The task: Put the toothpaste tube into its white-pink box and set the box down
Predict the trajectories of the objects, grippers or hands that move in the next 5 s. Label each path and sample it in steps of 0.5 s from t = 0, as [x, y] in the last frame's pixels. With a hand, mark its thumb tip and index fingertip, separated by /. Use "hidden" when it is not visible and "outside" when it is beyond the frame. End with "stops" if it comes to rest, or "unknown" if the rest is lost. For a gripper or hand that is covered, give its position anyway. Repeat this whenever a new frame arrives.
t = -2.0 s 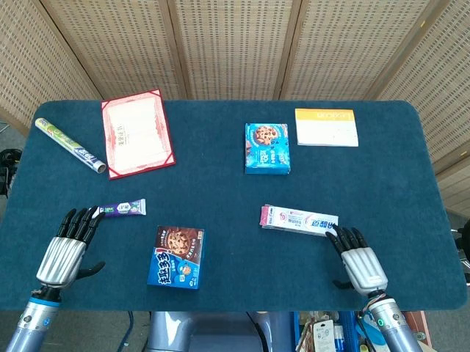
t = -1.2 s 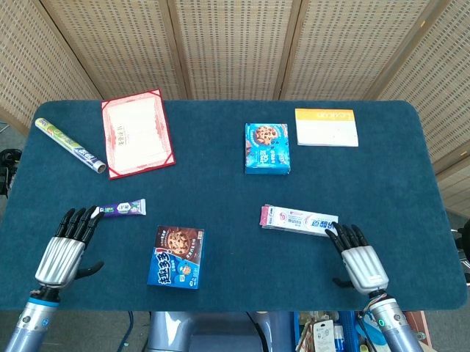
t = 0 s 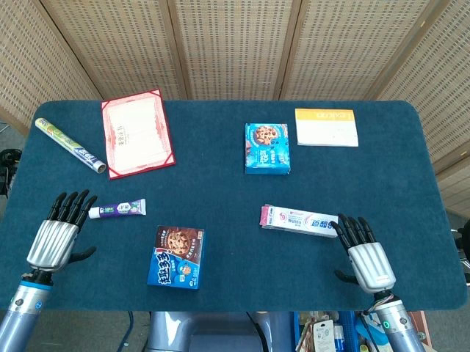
purple toothpaste tube: [117, 210] [117, 210] [117, 210] [117, 210] [117, 210] [117, 210] [117, 210] [117, 210] [120, 210] [123, 205] [124, 200]
left robot hand: [95, 248]/[96, 197] [91, 219]/[95, 175] [96, 219]/[101, 182] [101, 220]/[102, 193] [107, 222]/[108, 198] [110, 221]/[110, 201] [112, 221]/[111, 201] [114, 221]/[113, 202] [116, 219]/[115, 205] [120, 213]/[117, 200] [122, 207]/[118, 196]

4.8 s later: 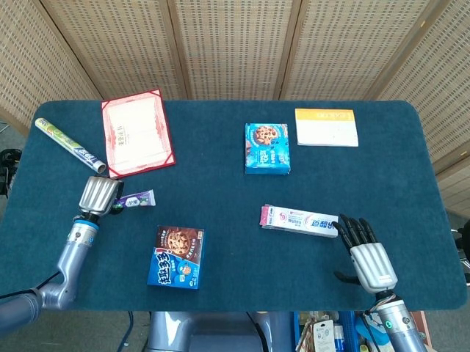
purple toothpaste tube: [125, 201] [123, 199] [122, 195] [122, 190] [121, 189] [120, 188] [122, 188] [126, 188] [136, 189] [144, 192] [152, 194]
white-pink toothpaste box: [299, 221] [299, 221] [299, 221] [299, 221] [299, 221] [299, 221] [296, 222] [284, 222] [269, 222] [261, 218] [257, 217]
left robot hand: [122, 208]/[118, 197] [121, 206]/[117, 194] [120, 201]/[116, 190] [120, 197]/[115, 186] [119, 196]/[115, 185] [119, 195]/[115, 184] [120, 195]/[115, 184] [123, 194]/[119, 183] [134, 196]/[128, 184] [142, 199]/[137, 187] [150, 201]/[145, 189]
right robot hand: [334, 273]/[332, 222] [334, 272]/[331, 222] [329, 264]/[326, 214] [312, 250]/[309, 200] [298, 244]/[294, 199] [301, 242]/[299, 205] [298, 238]/[300, 208] [285, 236]/[291, 209] [269, 237]/[276, 208] [261, 233]/[268, 204] [257, 233]/[264, 203]

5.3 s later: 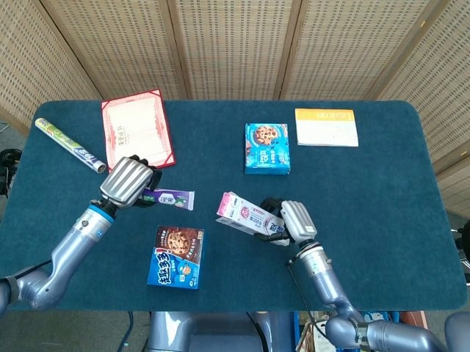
purple toothpaste tube: [159, 196] [167, 201] [178, 204] [185, 209] [189, 213] [192, 216] [198, 220] [204, 220] [208, 214] [214, 204] [228, 193]
white-pink toothpaste box: [255, 219] [251, 220] [247, 223] [245, 225] [242, 226] [237, 229] [231, 232] [227, 232] [228, 227] [238, 213] [250, 200]
left robot hand: [156, 202]/[151, 190] [163, 207]/[159, 195] [172, 210]/[168, 197] [178, 214]/[174, 202] [181, 219]/[178, 206] [183, 221]/[180, 208] [186, 223]/[185, 210] [190, 221]/[192, 204] [193, 213]/[199, 193] [198, 202]/[202, 187] [198, 200]/[204, 183]
right robot hand: [255, 235]/[261, 205] [251, 236]/[258, 207] [247, 239]/[254, 209] [245, 241]/[251, 211] [242, 243]/[248, 213] [238, 246]/[243, 215] [232, 249]/[236, 218] [228, 250]/[232, 218] [229, 245]/[232, 213] [239, 230]/[244, 199] [250, 216]/[259, 188]

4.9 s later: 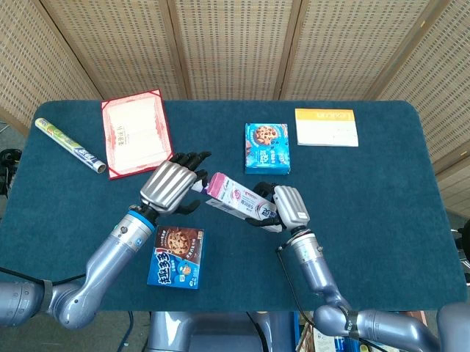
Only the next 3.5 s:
purple toothpaste tube: [222, 198] [249, 175] [297, 159] [316, 178] [320, 195] [336, 231] [341, 243] [340, 252]
white-pink toothpaste box: [245, 203] [269, 188] [303, 176] [317, 174] [317, 194] [334, 230] [340, 243] [340, 252]
left robot hand: [199, 202]/[205, 186] [196, 192]/[201, 175] [179, 189]/[182, 171] [174, 188]/[177, 171] [159, 193]/[162, 176] [127, 212]/[130, 197] [109, 226]/[115, 203] [96, 236]/[103, 200]
right robot hand: [245, 219]/[254, 191] [267, 205]/[279, 179] [297, 192]/[315, 170] [308, 189]/[330, 170] [315, 209]/[328, 183] [337, 245]/[343, 218] [343, 258]/[345, 229] [345, 271]/[344, 227]

